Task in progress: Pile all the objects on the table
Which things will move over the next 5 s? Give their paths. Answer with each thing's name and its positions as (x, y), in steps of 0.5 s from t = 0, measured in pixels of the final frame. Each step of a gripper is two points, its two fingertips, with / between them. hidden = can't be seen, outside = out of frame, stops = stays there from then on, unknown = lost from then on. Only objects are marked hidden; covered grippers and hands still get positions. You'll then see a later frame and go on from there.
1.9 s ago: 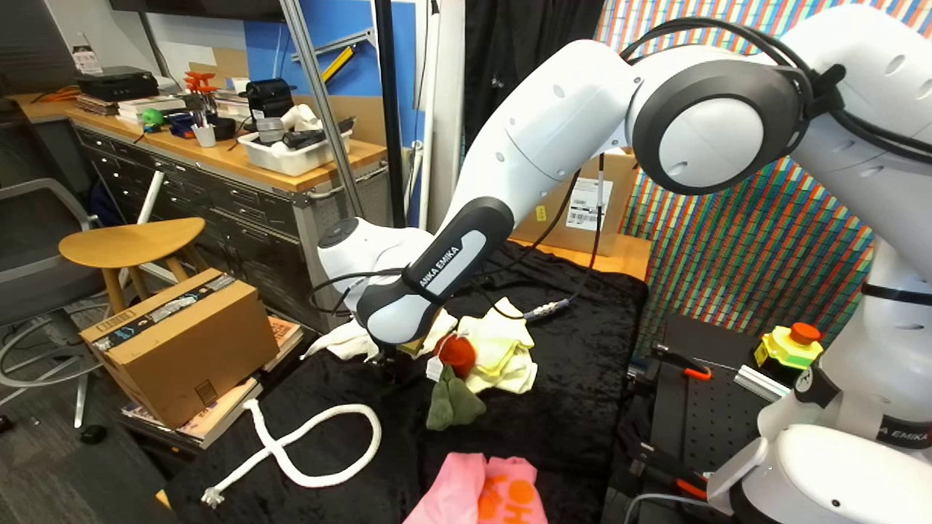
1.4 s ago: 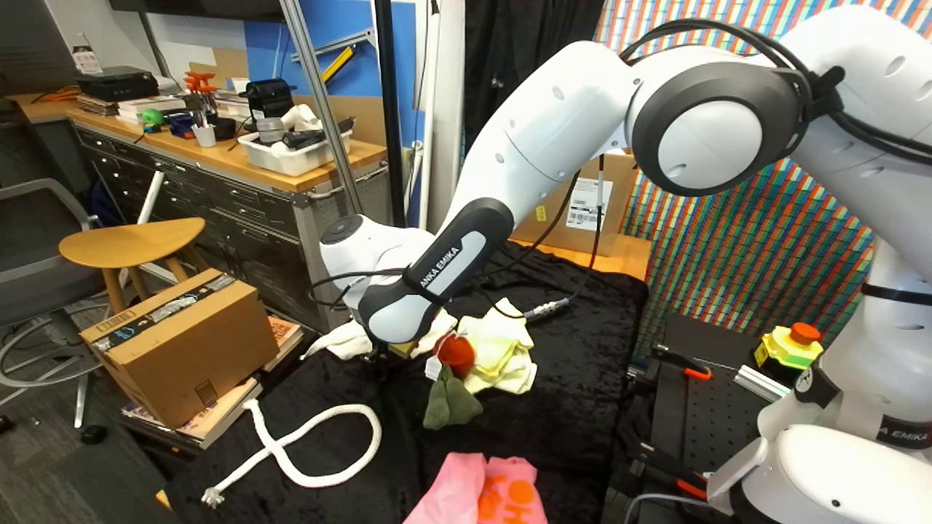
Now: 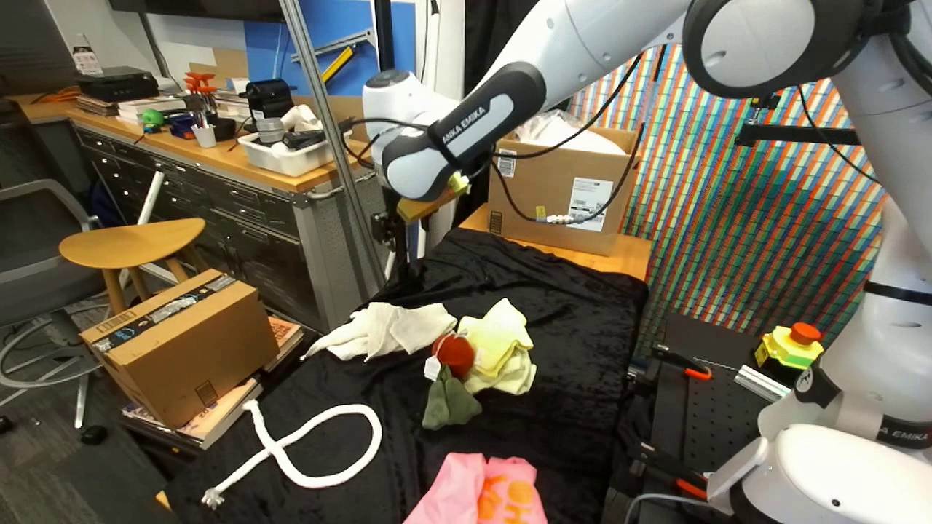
gripper: (424, 229)/(393, 249) (424, 205)/(395, 226) (414, 235)/(387, 259) (420, 262)/(395, 287) (420, 279)/(396, 306) (414, 289)/(392, 316) (391, 264)/(366, 290) (384, 289)/(364, 317) (398, 321)/(381, 352) (406, 317)/(390, 348) (403, 320)/(394, 338)

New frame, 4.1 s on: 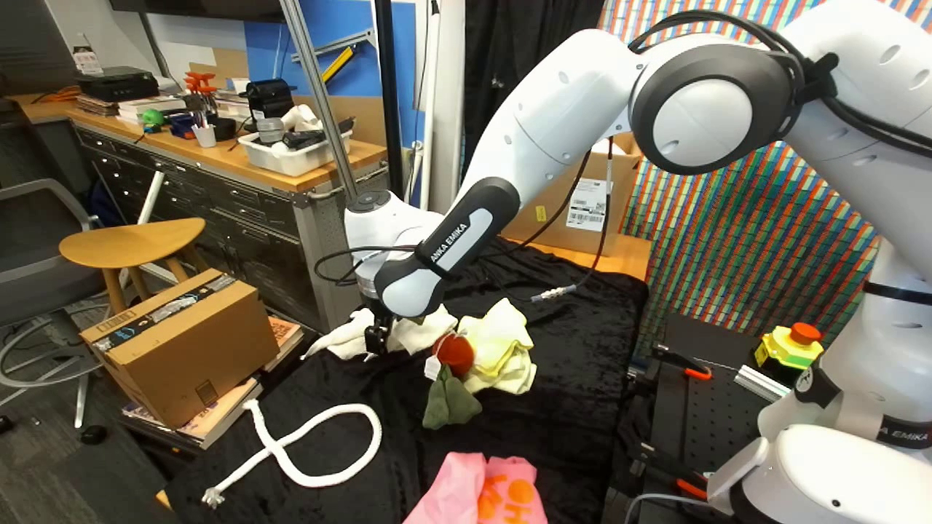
white cloth: (383, 332) (383, 332) (383, 332) (384, 331) (386, 325) (390, 315) (397, 289) (422, 270) (459, 259) (470, 285) (471, 325)
gripper: (401, 321)/(384, 353) (407, 316)/(391, 346) (402, 322)/(395, 334) (397, 320)/(396, 322) (398, 296)/(397, 298) (414, 263)/(413, 265) (431, 206)/(430, 208) (446, 144)/(444, 146) (465, 108)/(464, 110) (471, 150)/(469, 156) (481, 150)/(472, 181)

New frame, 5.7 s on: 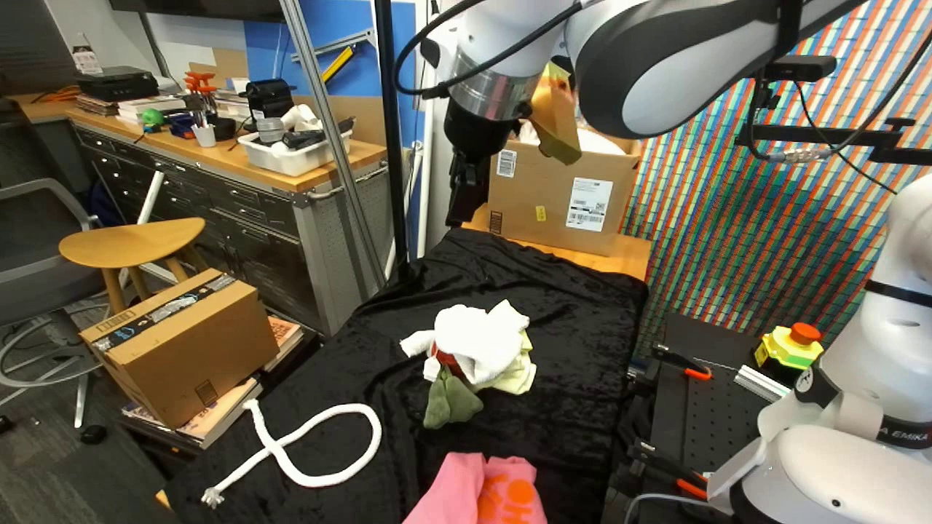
gripper: (455, 173)/(453, 220) (394, 227)/(399, 284) (341, 234)/(344, 297) (287, 262)/(280, 330) (294, 297)/(284, 363) (306, 329)/(294, 391) (305, 363)/(287, 425) (288, 400)/(264, 466) (269, 415)/(241, 482) (283, 437)/(258, 504) (286, 451)/(260, 517)

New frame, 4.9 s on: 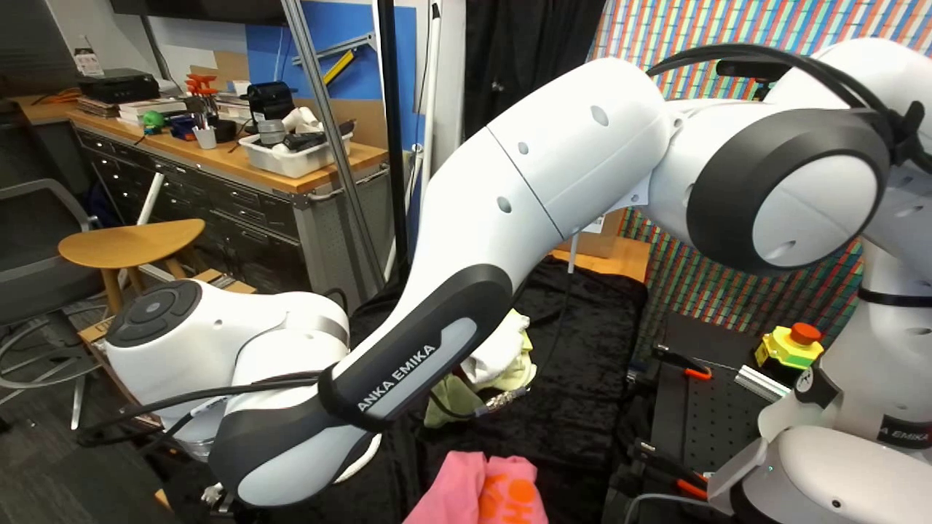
white rope: (300, 450) (300, 450) (300, 450) (300, 450) (300, 450) (300, 450) (300, 450) (303, 448) (307, 444) (305, 430) (314, 408)
gripper: (286, 447)/(261, 514) (287, 460)/outside (288, 456)/(259, 519) (292, 448)/(263, 508) (297, 450)/(270, 508) (294, 463)/(281, 490) (292, 471)/(290, 473) (298, 470)/(297, 471) (303, 456)/(302, 458) (303, 409)/(302, 411) (331, 348)/(330, 349)

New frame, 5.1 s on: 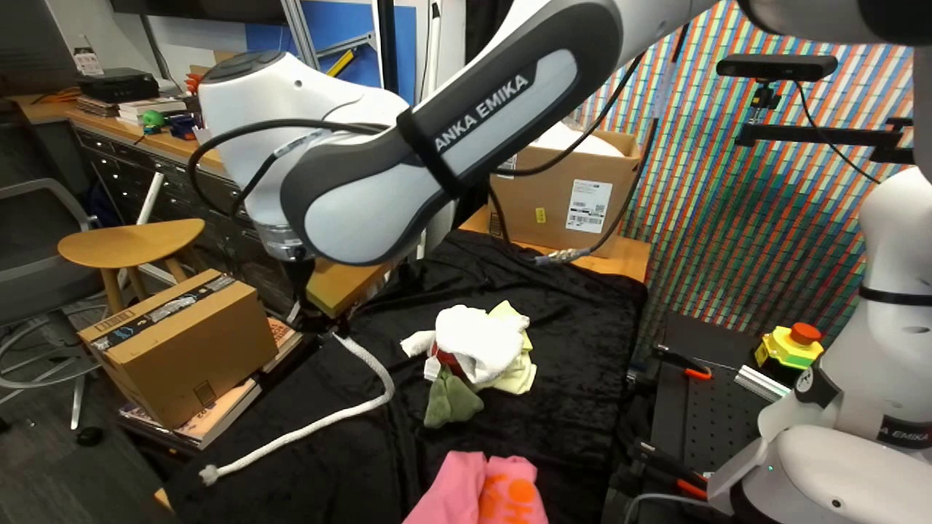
white rope: (317, 402) (368, 367) (418, 332) (456, 307) (470, 303) (466, 327) (460, 343) (462, 350) (465, 355) stops
gripper: (343, 329)/(342, 331) (412, 265)/(411, 266) (472, 214)/(471, 215) (505, 198)/(504, 198) (517, 195)/(515, 196) (506, 248)/(504, 249) (480, 289)/(479, 290) (479, 284)/(459, 298) (467, 279)/(432, 313) (456, 318)/(427, 365) (456, 376)/(430, 431)

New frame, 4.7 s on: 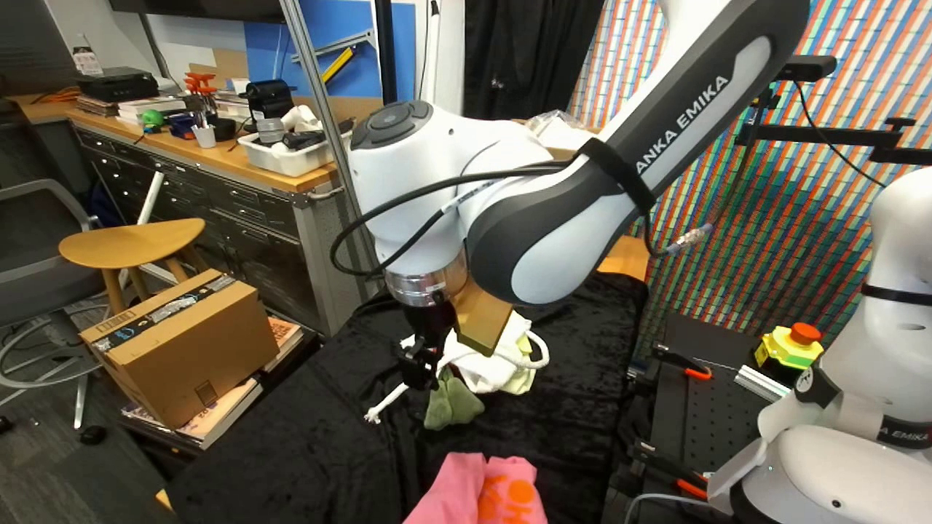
pink shirt with orange print: (478, 501) (478, 501) (478, 501) (478, 501) (478, 501) (471, 497) (448, 467) (443, 408) (468, 336) (478, 329) (475, 349)
gripper: (458, 333)/(431, 382) (455, 400)/(429, 458) (468, 454)/(442, 517) (469, 464)/outside (463, 477)/(445, 520) (449, 485)/(445, 493) (425, 416)/(422, 421) (427, 310)/(423, 313) (473, 243)/(469, 245) (501, 233)/(495, 235) (520, 235)/(488, 250)

